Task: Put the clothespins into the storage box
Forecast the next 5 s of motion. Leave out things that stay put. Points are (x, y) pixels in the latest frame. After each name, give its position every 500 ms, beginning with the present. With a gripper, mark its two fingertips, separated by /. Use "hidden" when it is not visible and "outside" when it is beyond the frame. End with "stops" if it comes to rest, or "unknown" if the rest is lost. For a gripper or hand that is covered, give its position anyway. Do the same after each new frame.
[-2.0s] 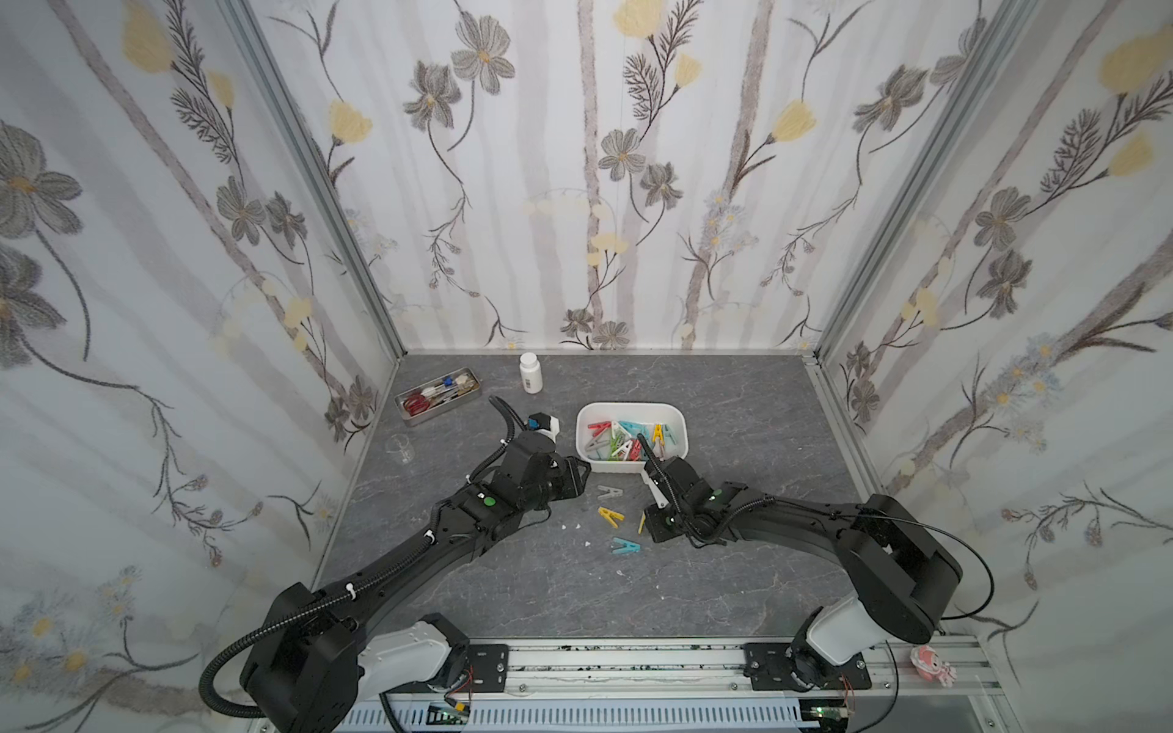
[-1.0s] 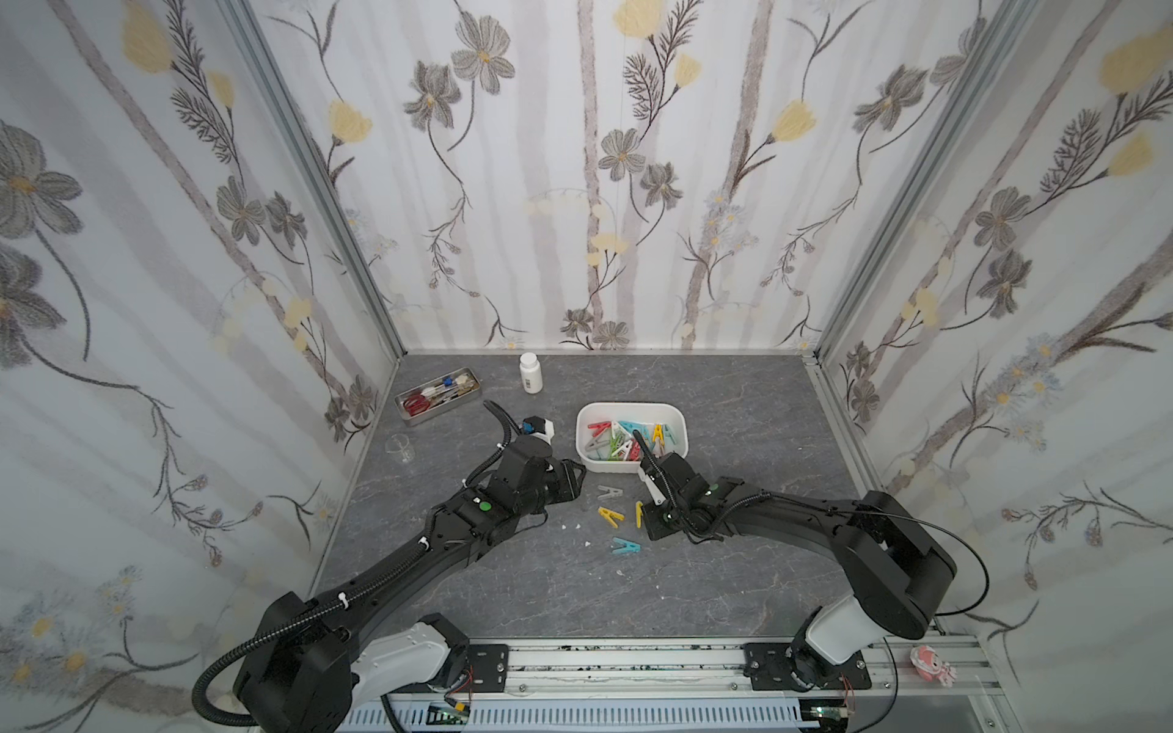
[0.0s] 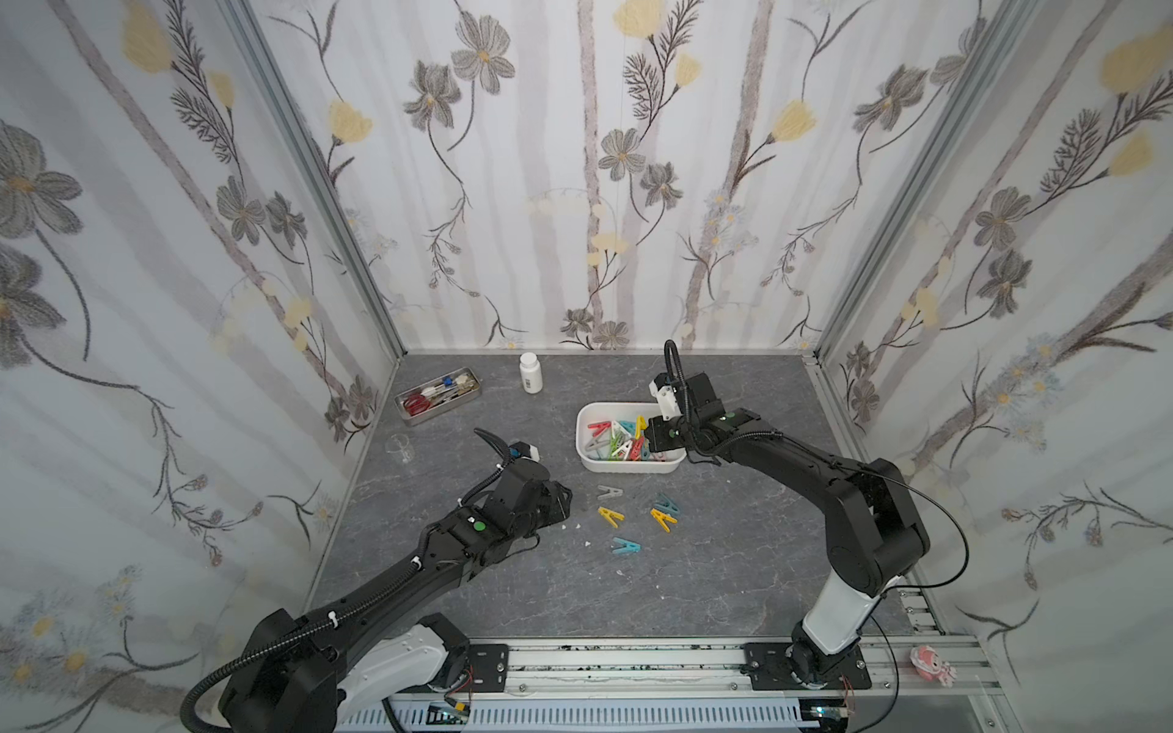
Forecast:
yellow clothespin: (642, 429) (652, 441) (660, 451) stops
robot's left gripper: (555, 499)/(570, 494) (556, 501)/(572, 495) (564, 508)/(581, 503) (579, 521)/(596, 517) (604, 523)/(621, 521) (605, 526)/(620, 524) (604, 525)/(615, 524) (606, 524)/(607, 524) (605, 521)/(605, 521) (616, 476)/(617, 476) (624, 439)/(625, 439)
robot's right gripper: (647, 433)/(647, 433) (647, 429)/(653, 428) (651, 430)/(657, 429) (652, 453)/(658, 451) (656, 474)/(662, 472) (666, 485)/(671, 484) (665, 486)/(670, 484) (664, 486)/(669, 484) (664, 483)/(669, 481) (659, 493)/(664, 491) (666, 506)/(673, 504)

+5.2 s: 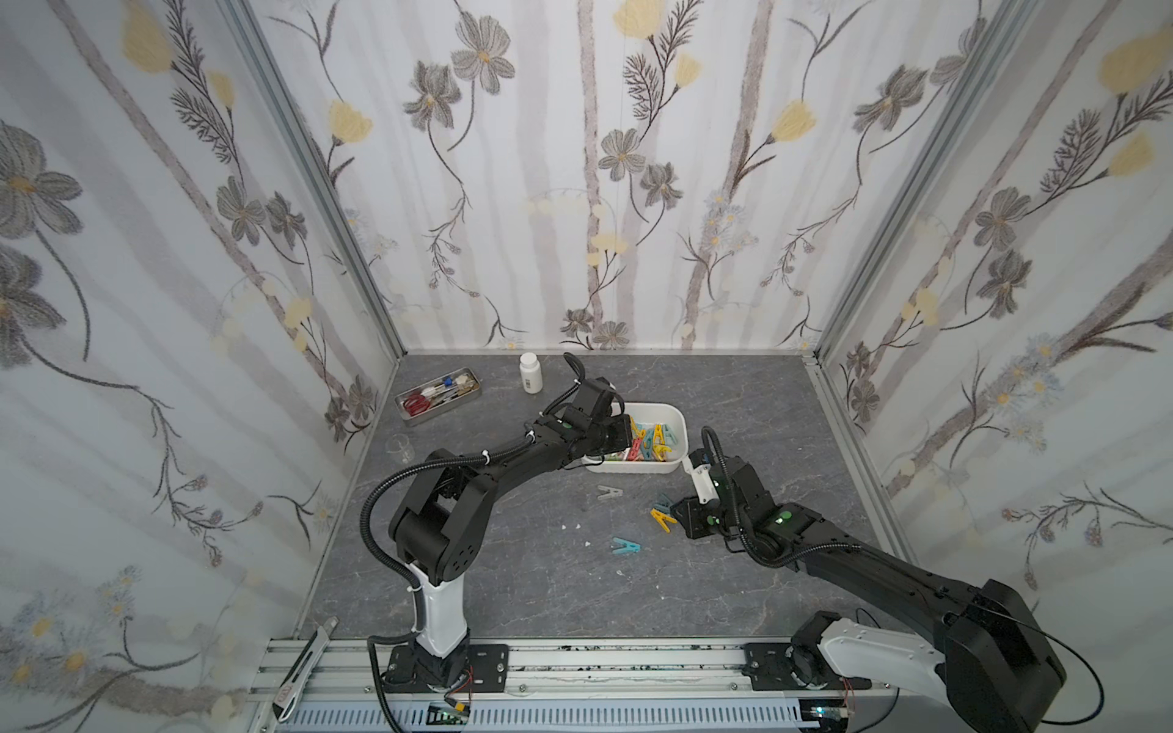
yellow clothespin: (663, 520) (663, 520) (663, 520) (663, 520) (663, 520) (663, 520) (661, 515) (658, 509) (647, 482) (642, 427) (645, 421)
robot's left gripper: (629, 435)/(630, 435) (625, 433)/(637, 430) (622, 427)/(634, 424) (606, 446)/(619, 443) (595, 453)/(608, 450) (593, 454)/(606, 451) (590, 455)/(603, 452) (588, 456)/(601, 453) (580, 456)/(593, 453) (553, 466)/(570, 463) (547, 475)/(564, 471)
robot's right gripper: (671, 510)/(677, 509) (673, 513)/(680, 511) (672, 514)/(682, 512) (669, 528)/(680, 525) (663, 533)/(675, 528) (662, 533)/(671, 529) (662, 532)/(665, 531) (661, 522)/(661, 522) (648, 493)/(648, 493) (643, 438)/(643, 438) (646, 430)/(648, 430)

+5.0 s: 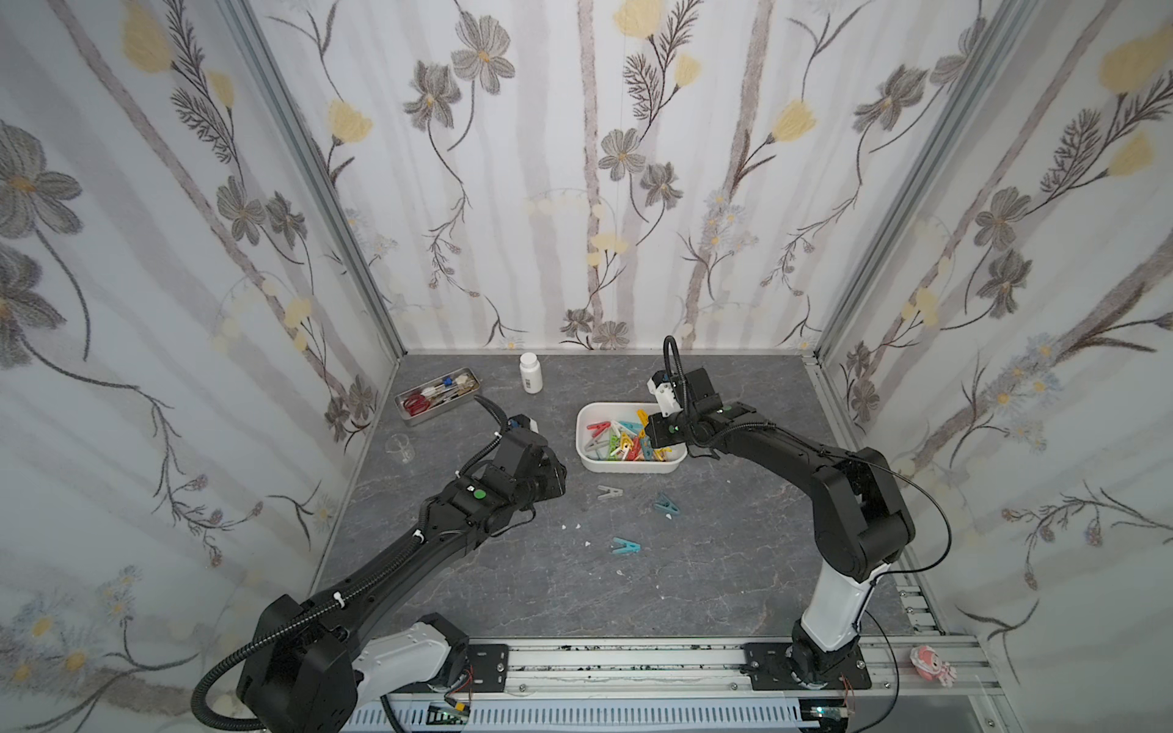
robot's left gripper: (547, 475)/(564, 471) (547, 482)/(564, 477) (554, 488)/(572, 485) (584, 499)/(603, 502) (597, 497)/(613, 501) (601, 495)/(616, 500) (603, 495)/(617, 501) (610, 501)/(622, 505) (596, 492)/(612, 496) stops
robot's right gripper: (646, 430)/(648, 430) (647, 429)/(656, 427) (658, 437)/(668, 435) (659, 441)/(670, 439) stops

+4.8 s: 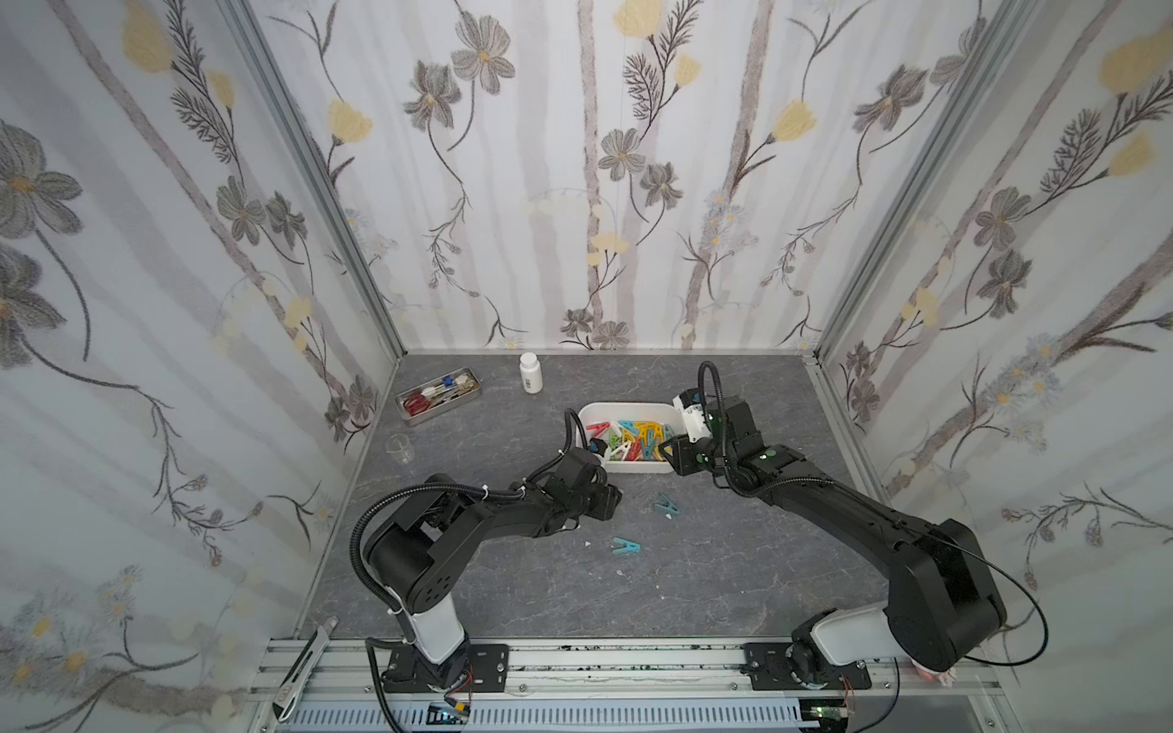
robot's left gripper: (598, 490)/(619, 496) (609, 497)/(627, 503) (616, 484)/(633, 490) (615, 493)/(631, 499) (617, 496)/(629, 500) (621, 499)/(625, 500) (622, 499)/(622, 500) (621, 491)/(622, 491) (621, 440)/(622, 440) (621, 434)/(632, 433) (613, 426)/(625, 426)
robot's right gripper: (659, 448)/(670, 446) (659, 448)/(670, 446) (661, 451)/(673, 448) (663, 453)/(674, 450) (663, 453)/(675, 451) (664, 454)/(675, 451) (666, 454)/(677, 451) (669, 460)/(679, 457) (674, 495)/(685, 492) (679, 503)/(690, 500) (679, 505)/(691, 502)

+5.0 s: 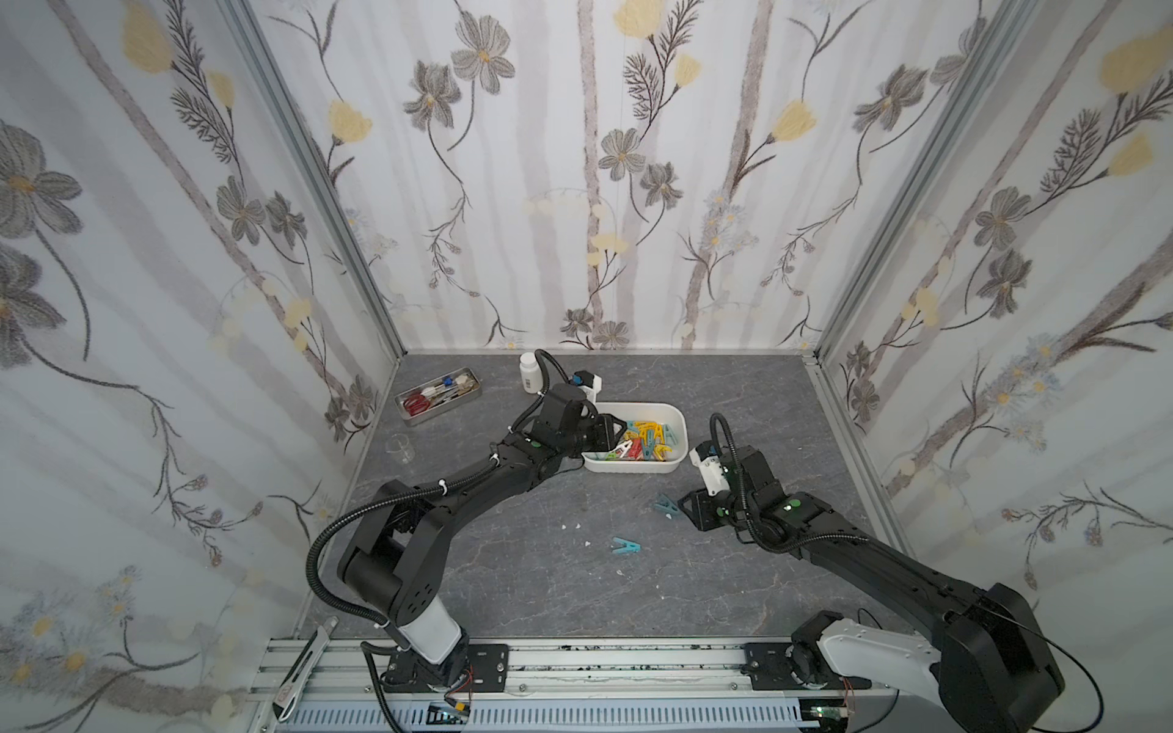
teal clothespin: (667, 508) (667, 508) (667, 508) hidden hidden hidden (662, 503) (647, 441) (641, 436) (642, 442) (645, 445)
robot's left gripper: (613, 426)/(625, 426) (593, 449)/(606, 449) (584, 453)/(598, 452) (580, 455)/(595, 453) (579, 454)/(594, 453) (578, 454)/(593, 453) (577, 459)/(591, 457) (573, 473)/(588, 471) (565, 485)/(580, 480) (566, 490)/(581, 486) (581, 506)/(596, 504)
robot's right gripper: (679, 505)/(691, 502) (671, 499)/(683, 495) (660, 496)/(671, 491) (660, 497)/(669, 493) (661, 499)/(666, 497) (663, 503)/(664, 503) (660, 501)/(660, 501) (642, 431)/(642, 431) (638, 428)/(638, 427) (634, 426)/(642, 424) (641, 438)/(649, 436)

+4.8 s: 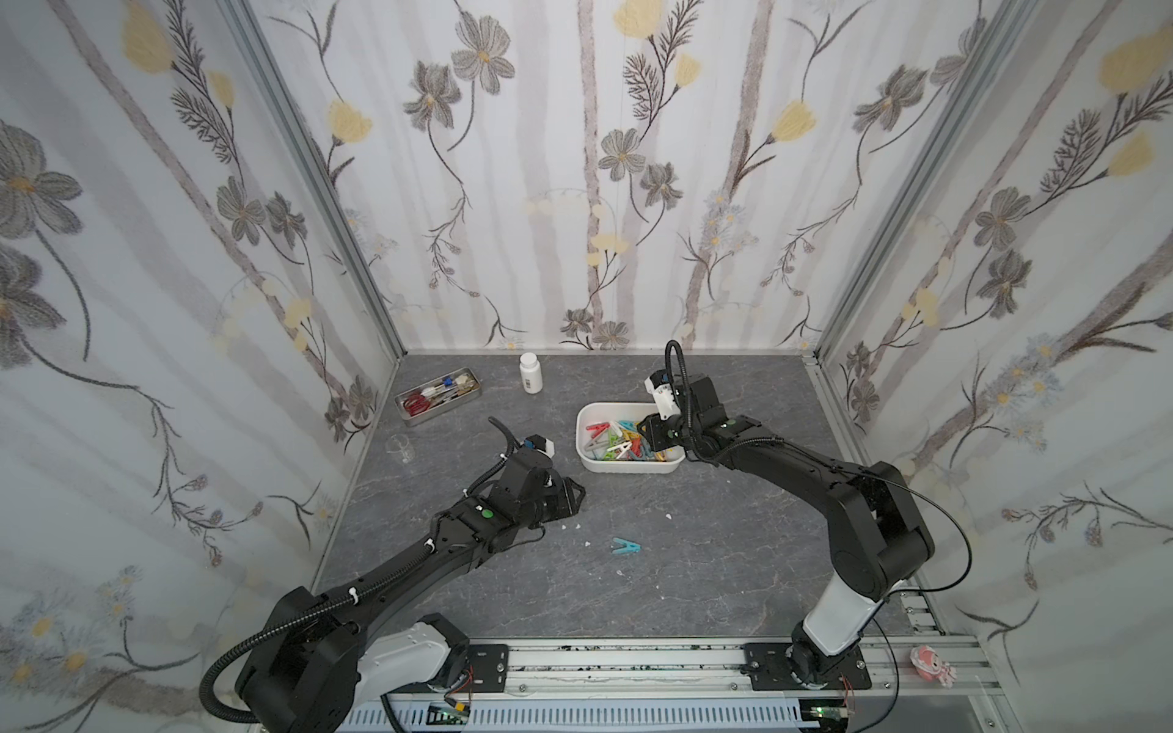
light blue clothespin: (627, 546) (627, 546) (627, 546) hidden hidden hidden hidden (630, 533) (619, 467) (621, 421) (623, 429)
robot's left gripper: (569, 495)/(584, 491) (603, 540)/(619, 543) (616, 550)/(633, 559) (617, 549)/(633, 559) (616, 543)/(633, 554) (618, 547)/(633, 557) (626, 552)/(632, 556) (628, 546)/(628, 547) (615, 473)/(616, 473) (623, 428)/(624, 428) (622, 423)/(628, 422)
robot's right gripper: (638, 428)/(646, 426) (647, 458)/(655, 455) (658, 466)/(666, 464) (658, 469)/(666, 467) (657, 469)/(665, 467) (660, 470)/(667, 468) (660, 470)/(667, 468) (658, 466)/(666, 464) (661, 461)/(669, 458) (666, 459)/(675, 456) (669, 466)/(678, 463)

